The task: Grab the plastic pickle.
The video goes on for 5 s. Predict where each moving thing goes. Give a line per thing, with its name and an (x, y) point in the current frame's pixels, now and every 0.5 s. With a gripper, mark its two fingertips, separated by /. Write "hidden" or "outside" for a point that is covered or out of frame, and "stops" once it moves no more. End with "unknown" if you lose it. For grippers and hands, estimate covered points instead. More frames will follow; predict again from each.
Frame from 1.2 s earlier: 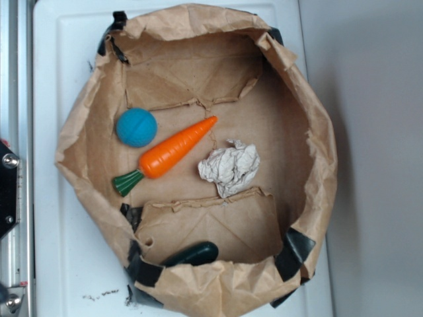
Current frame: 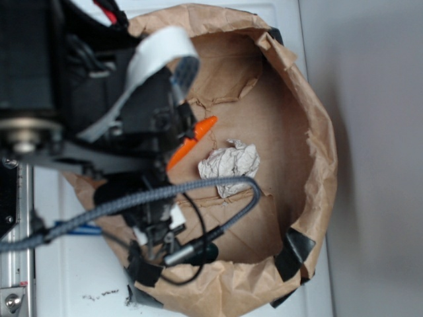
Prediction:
dark green plastic pickle: (189, 257) (189, 257) (189, 257) (189, 257) (189, 257) (189, 257) hidden hidden hidden (190, 201) (186, 166)
black robot gripper: (157, 228)/(132, 162) (191, 221)/(158, 160) (210, 213)/(173, 156) (221, 218)/(182, 169) (226, 239)/(186, 197) (221, 267)/(180, 232) (211, 281)/(173, 251) (208, 275)/(176, 254) (205, 268)/(176, 254) (208, 211)/(177, 197) (206, 162)/(171, 151)

